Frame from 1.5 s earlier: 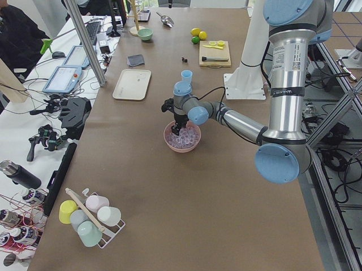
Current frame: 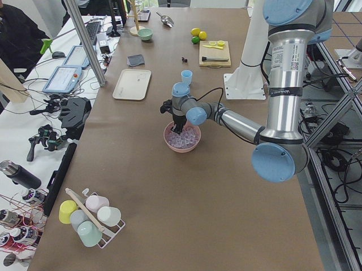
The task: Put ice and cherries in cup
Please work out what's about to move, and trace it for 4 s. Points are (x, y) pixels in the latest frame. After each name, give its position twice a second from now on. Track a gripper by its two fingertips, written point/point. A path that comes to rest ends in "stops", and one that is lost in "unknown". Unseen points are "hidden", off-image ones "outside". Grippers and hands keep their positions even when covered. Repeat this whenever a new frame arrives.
robot's right gripper: (169, 8)/(170, 4) (168, 8)/(169, 4) (168, 7)/(168, 3) (168, 7)/(168, 3) (169, 6)/(169, 2) (171, 6)/(172, 2) (175, 7)/(175, 3) (178, 4)/(178, 0) (183, 1)/outside

